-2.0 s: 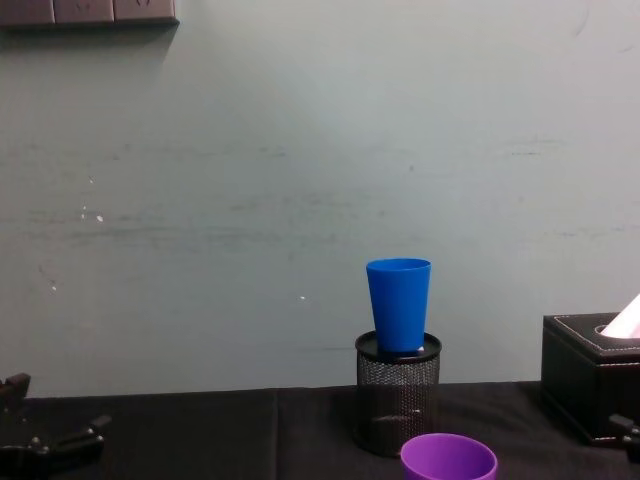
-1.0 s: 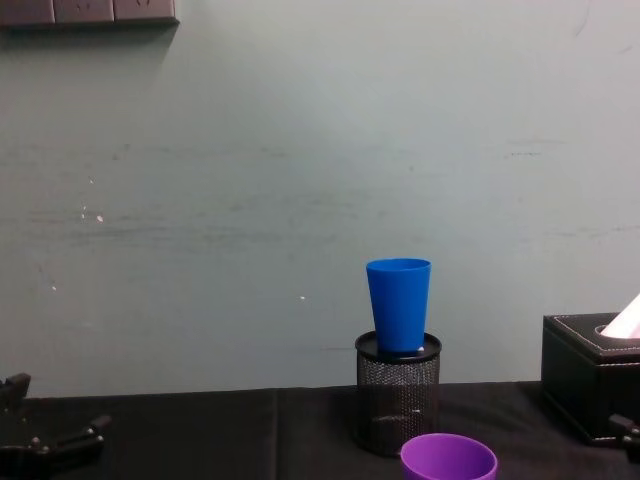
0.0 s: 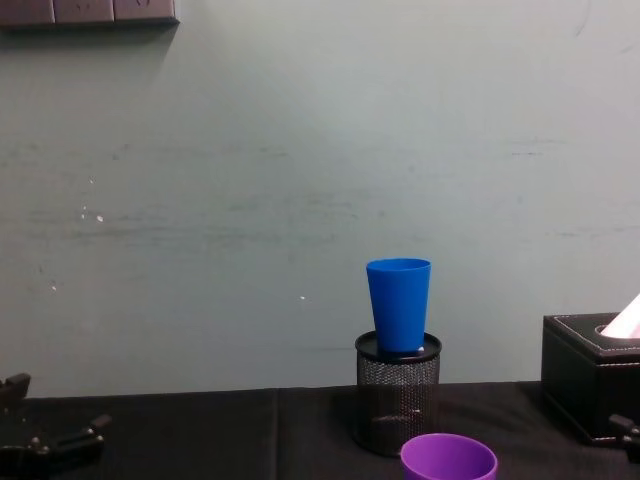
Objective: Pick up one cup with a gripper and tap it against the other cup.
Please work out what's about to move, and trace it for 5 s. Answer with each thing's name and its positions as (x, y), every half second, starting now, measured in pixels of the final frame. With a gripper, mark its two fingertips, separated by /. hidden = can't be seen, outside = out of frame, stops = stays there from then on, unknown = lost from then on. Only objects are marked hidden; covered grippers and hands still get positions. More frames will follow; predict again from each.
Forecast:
purple plastic cup: (449, 478) (449, 478) (449, 478) (449, 478) (449, 478) (449, 478) (449, 478) (449, 478) (448, 472) (450, 388) (448, 357)
robot's right gripper: (616, 426)/outside (616, 426)/outside (607, 370)/outside outside/(606, 437) outside/(516, 465) outside/(475, 457) outside/(455, 448) outside/(451, 450) (401, 478)/(445, 444) (404, 366)/(446, 338) (400, 318)/(444, 296)

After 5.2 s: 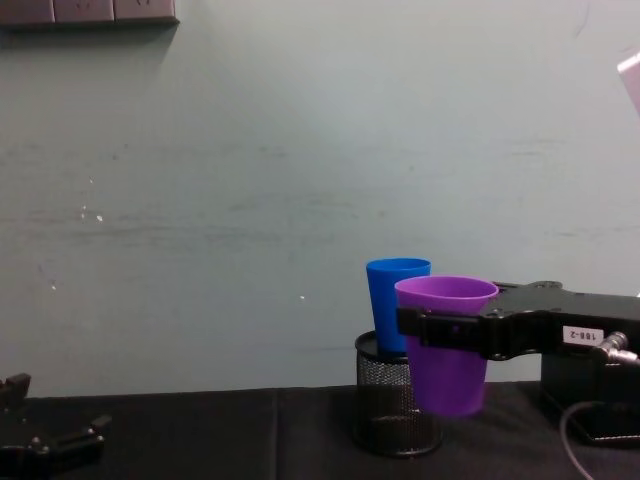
purple plastic cup: (447, 344) (447, 345) (446, 345) (446, 345) (443, 346) (435, 349) (428, 345) (423, 331) (418, 318) (415, 308) (414, 304)
robot's right gripper: (401, 318)/(444, 296) (400, 319)/(444, 297) (400, 320)/(443, 297) (400, 320)/(443, 297) (400, 320)/(443, 297) (400, 320)/(443, 297) (381, 313)/(422, 297) (377, 302)/(418, 290) (375, 296)/(415, 284) (378, 283)/(418, 273) (376, 273)/(416, 265)

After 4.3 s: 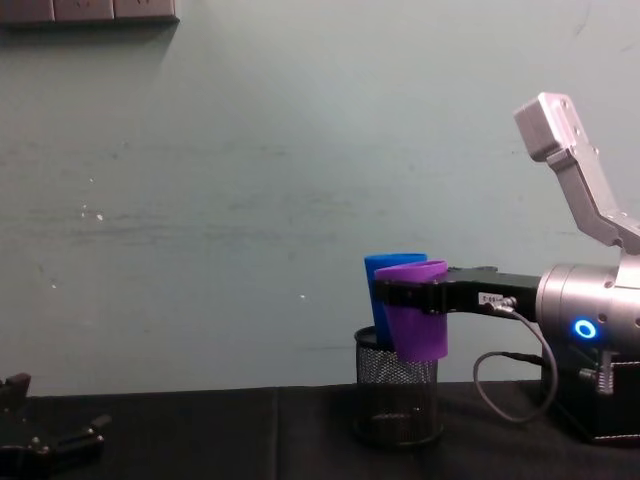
purple plastic cup: (415, 310) (414, 306) (413, 302) (413, 299) (413, 299) (413, 299) (413, 299) (413, 299) (413, 299) (415, 306) (427, 339)
robot's right gripper: (377, 287)/(417, 276) (377, 276)/(417, 268) (376, 275)/(416, 266) (376, 275)/(416, 267) (376, 275)/(416, 267) (376, 275)/(416, 267) (376, 275)/(416, 267) (376, 275)/(416, 267) (376, 275)/(416, 267) (374, 273)/(414, 265) (377, 288)/(417, 278)

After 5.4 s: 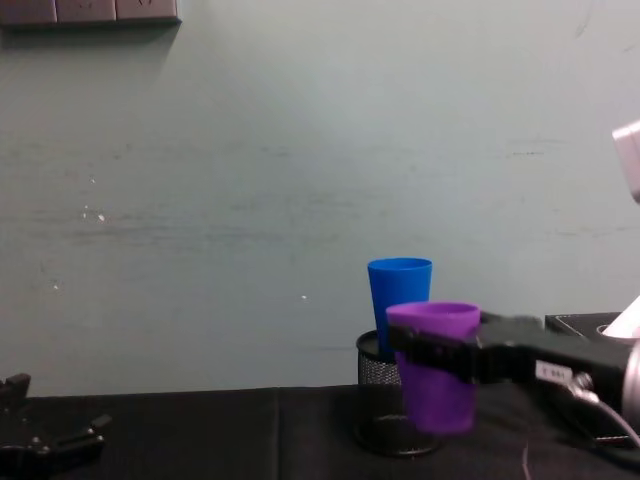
purple plastic cup: (436, 366) (442, 406) (448, 446) (452, 471) (453, 475) stops
robot's right gripper: (390, 333)/(433, 317) (407, 420)/(450, 392) (408, 457)/(451, 428) (408, 465)/(451, 435) (401, 470)/(460, 429) (401, 427)/(462, 389) (460, 350)/(532, 327) (510, 362)/(587, 345) stops

